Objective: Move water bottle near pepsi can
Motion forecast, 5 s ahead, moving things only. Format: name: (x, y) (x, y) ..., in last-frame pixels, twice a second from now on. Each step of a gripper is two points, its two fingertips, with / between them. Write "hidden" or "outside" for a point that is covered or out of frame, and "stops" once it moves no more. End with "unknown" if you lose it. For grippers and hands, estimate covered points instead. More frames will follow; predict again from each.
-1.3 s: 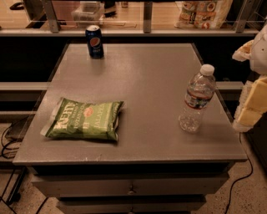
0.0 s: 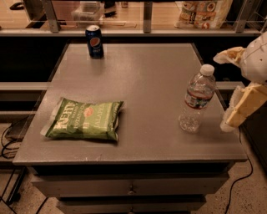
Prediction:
clear plastic water bottle: (197, 99) (197, 99) (196, 100) (194, 91) (197, 71) (194, 69) (182, 60) (168, 48) (158, 44) (150, 44) (143, 43)
robot gripper: (225, 127)/(215, 59) (211, 127)/(202, 67) (193, 114)/(193, 85) (190, 100)/(191, 80) (191, 78)/(194, 61) (187, 75)/(190, 59) (175, 65)/(179, 51) (160, 51)/(164, 40) (150, 46)/(154, 36) (143, 46)/(147, 36) (136, 46)/(140, 36)

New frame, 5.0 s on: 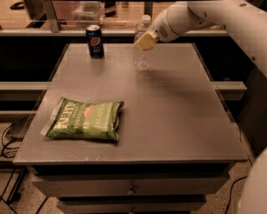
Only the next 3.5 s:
clear plastic water bottle: (143, 43) (136, 41) (129, 40) (122, 38) (117, 37) (114, 37) (118, 50) (118, 50)
robot gripper: (136, 46)/(140, 36) (129, 44)/(133, 34) (122, 41)/(126, 32) (115, 39)/(119, 30) (109, 38)/(113, 29) (106, 39)/(111, 30) (100, 47)/(113, 24) (100, 47)/(113, 24)

